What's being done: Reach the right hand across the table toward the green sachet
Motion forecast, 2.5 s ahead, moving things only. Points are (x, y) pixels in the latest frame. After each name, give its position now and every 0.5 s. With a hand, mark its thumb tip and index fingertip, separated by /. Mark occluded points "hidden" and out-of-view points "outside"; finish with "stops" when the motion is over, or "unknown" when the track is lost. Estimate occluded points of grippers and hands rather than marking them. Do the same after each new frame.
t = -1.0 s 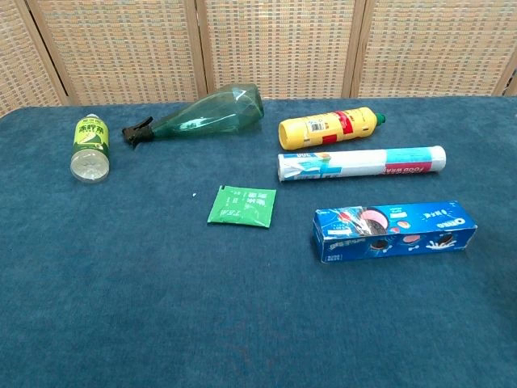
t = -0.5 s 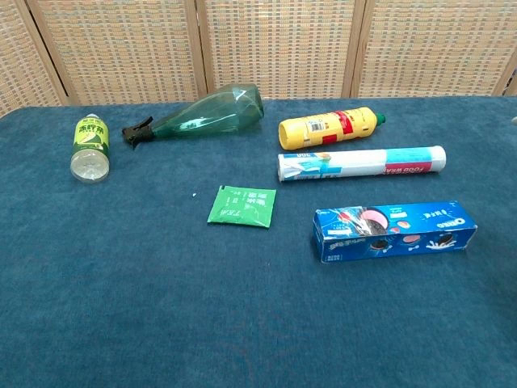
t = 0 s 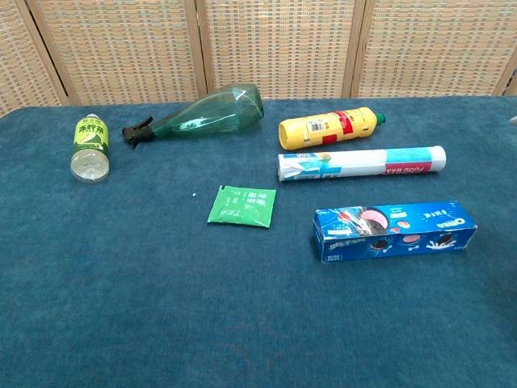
right robot hand: outside (450, 159)/(421, 57) (337, 128)/(306, 102) (277, 177)/(254, 171) (259, 210)/(240, 206) (256, 212)/(237, 207)

